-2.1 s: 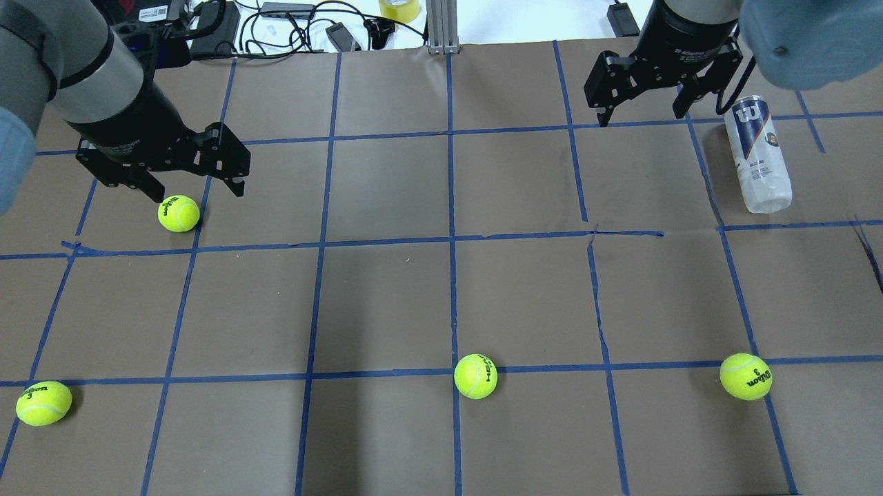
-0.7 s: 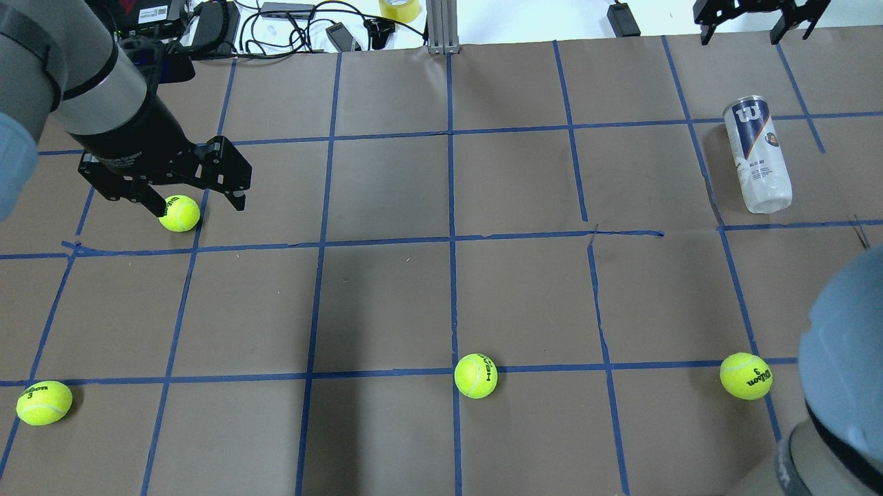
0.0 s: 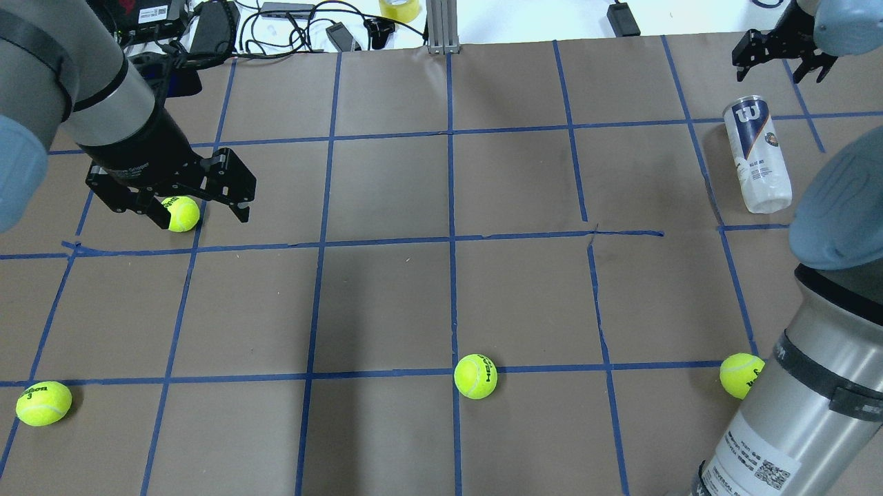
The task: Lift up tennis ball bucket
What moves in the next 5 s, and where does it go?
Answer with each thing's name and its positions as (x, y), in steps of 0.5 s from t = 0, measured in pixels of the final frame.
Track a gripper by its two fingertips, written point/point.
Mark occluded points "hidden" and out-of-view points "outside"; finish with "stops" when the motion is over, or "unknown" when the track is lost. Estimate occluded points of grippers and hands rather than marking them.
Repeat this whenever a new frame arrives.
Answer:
white and blue tennis ball can: (757, 154) (757, 154) (758, 153) (760, 149) (760, 145) (739, 126) (640, 123) (530, 151) (486, 164) (445, 186) (410, 207)
robot's left gripper: (171, 222)/(243, 216) (172, 225)/(244, 219) (171, 225)/(244, 218) (171, 225)/(243, 218) (170, 226)/(243, 219) (158, 218)/(231, 212) (156, 219)/(229, 213) (144, 216)/(217, 210) (105, 219)/(178, 208) (94, 222)/(167, 210) (94, 224)/(166, 212)
robot's right gripper: (744, 73)/(797, 74) (735, 91)/(784, 92) (725, 107)/(772, 107) (722, 113)/(766, 113) (727, 98)/(765, 97) (694, 80)/(731, 73) (578, 85)/(612, 69) (465, 128)/(492, 102) (397, 175)/(407, 139) (359, 219)/(361, 182) (352, 224)/(354, 187)

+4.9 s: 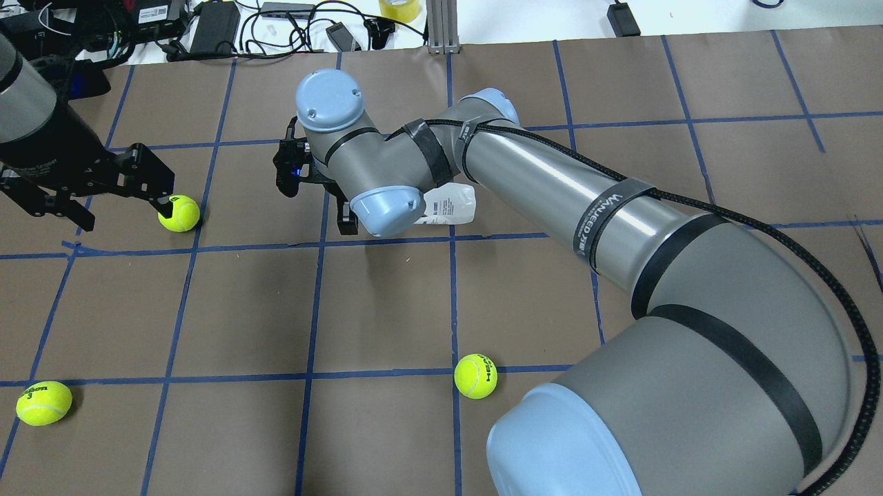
white and blue tennis ball can: (411, 207) (404, 208) (403, 208) (403, 208) (403, 208) (403, 208) (403, 208) (403, 208) (405, 202) (370, 168) (338, 150)
robot's left gripper: (94, 224)/(166, 212) (93, 226)/(166, 214) (99, 225)/(171, 213) (153, 211)/(214, 194) (238, 187)/(282, 163) (294, 204)/(326, 183) (325, 214)/(353, 195) (352, 219)/(378, 200) (365, 213)/(381, 201) (355, 152)/(357, 150) (320, 106)/(323, 105)
robot's right gripper: (354, 225)/(355, 189) (353, 231)/(355, 186) (363, 207)/(367, 160) (435, 155)/(449, 108) (520, 130)/(551, 84) (579, 101)/(634, 70) (608, 105)/(682, 87) (616, 133)/(696, 121) (613, 137)/(691, 126) (610, 144)/(687, 133) (613, 143)/(690, 133)

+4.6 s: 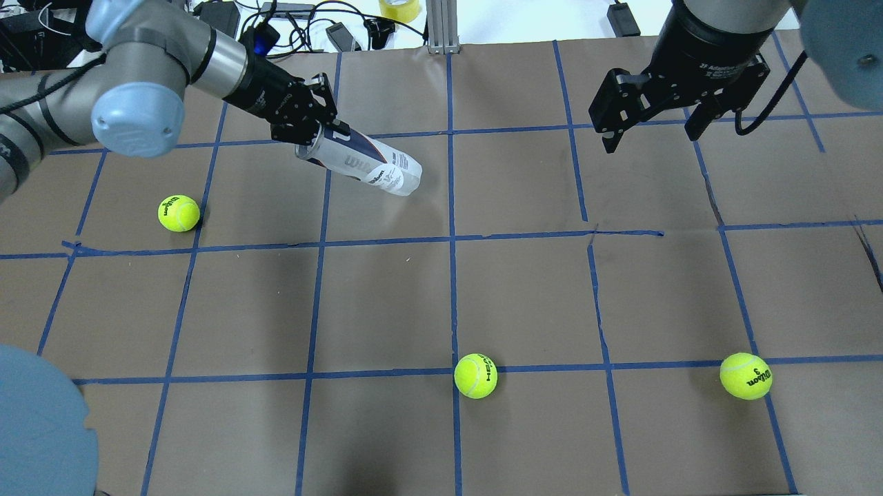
white and blue tennis ball can: (359, 158) (330, 147) (329, 144) (343, 148) (347, 153) (351, 156) stops
robot's left gripper: (345, 136)/(347, 134) (319, 107)/(322, 106) (338, 127)/(341, 128) (350, 132)/(353, 133) (354, 138)/(357, 139) (357, 141)/(361, 142) (351, 138)/(372, 144) (338, 113)/(392, 124) (265, 101)/(328, 107) (187, 142)/(255, 144) (176, 187)/(244, 184)

